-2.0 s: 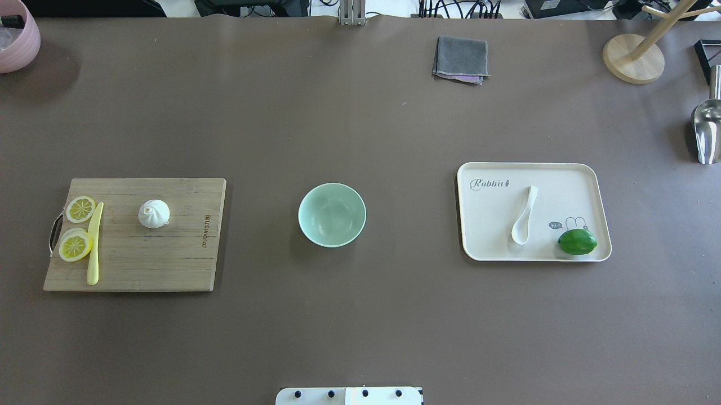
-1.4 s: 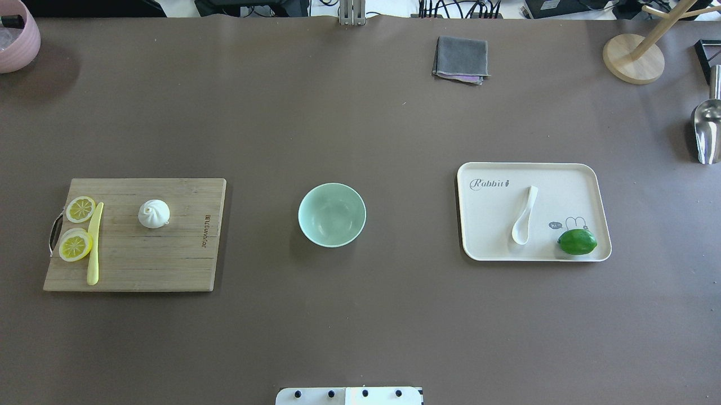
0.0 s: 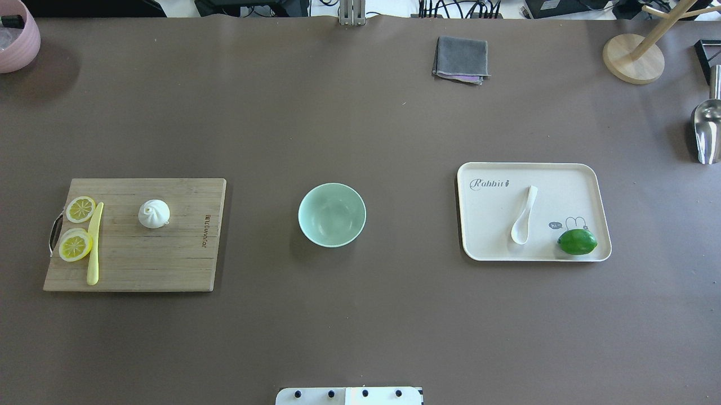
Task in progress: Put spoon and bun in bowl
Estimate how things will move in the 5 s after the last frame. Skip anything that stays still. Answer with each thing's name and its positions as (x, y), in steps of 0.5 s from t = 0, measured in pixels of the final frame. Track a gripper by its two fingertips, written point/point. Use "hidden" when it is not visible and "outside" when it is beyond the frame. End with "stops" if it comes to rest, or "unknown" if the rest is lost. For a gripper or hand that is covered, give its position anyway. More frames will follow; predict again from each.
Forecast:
white ceramic spoon: (524, 217) (524, 217) (524, 217) (524, 217) (524, 217) (524, 217) (524, 217) (524, 217) (524, 217) (521, 214) (515, 205)
robot's left gripper: outside outside outside outside outside outside outside/(5, 112) outside/(11, 113) outside/(11, 112) outside/(11, 112) outside/(32, 117)
robot's right gripper: outside outside outside outside (656, 131)/(701, 133) (554, 158)/(595, 160) (515, 185)/(554, 190) (510, 200)/(548, 206) (514, 206)/(543, 210) (519, 207)/(536, 210) (519, 196)/(526, 197)

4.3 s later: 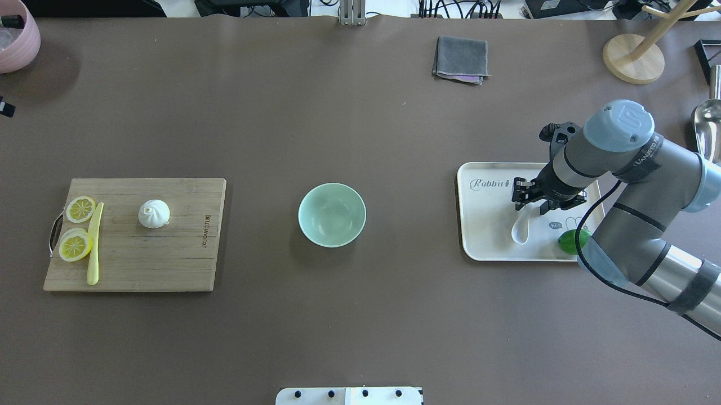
white ceramic spoon: (524, 217) (518, 209) (512, 200) (491, 187) (460, 172) (441, 163) (427, 166) (394, 184) (358, 206) (340, 209) (328, 209)
white steamed bun: (154, 214) (154, 214) (154, 214) (154, 214) (154, 214) (154, 213) (156, 207) (170, 184) (189, 160) (198, 157) (231, 162)
robot's left gripper: outside/(11, 113) outside/(14, 112) (37, 126)/(74, 134) (108, 165)/(143, 172) (134, 195)/(169, 204) (137, 211)/(162, 217) (150, 207)/(158, 209) (173, 169)/(176, 170) (185, 159)/(189, 159) (186, 159)/(190, 159) (220, 160)/(224, 159)
robot's right gripper: (516, 206)/(541, 210) (521, 204)/(528, 205) (512, 183)/(520, 184) (485, 164)/(493, 166) (454, 150)/(461, 152) (437, 142)/(444, 143) (420, 146)/(428, 148) (376, 168)/(384, 169) (350, 185)/(358, 186) (335, 183)/(344, 184) (333, 161)/(360, 166)

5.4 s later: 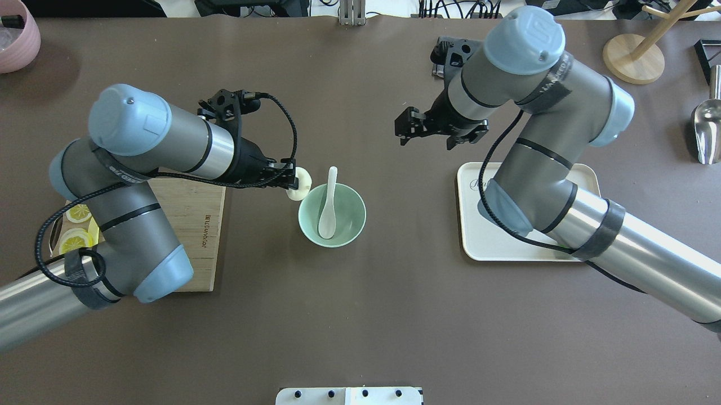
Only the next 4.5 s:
white steamed bun: (297, 183) (317, 194) (321, 218) (335, 226) (341, 230) stops
robot's left gripper: (291, 183)/(295, 183) (326, 197)/(329, 196) (306, 192)/(333, 189) (267, 163)/(309, 160) (124, 99)/(170, 105) outside outside outside outside outside
robot's right gripper: (401, 141)/(444, 145) (489, 139)/(531, 137) (582, 128)/(624, 125) (703, 131)/outside outside outside outside stops

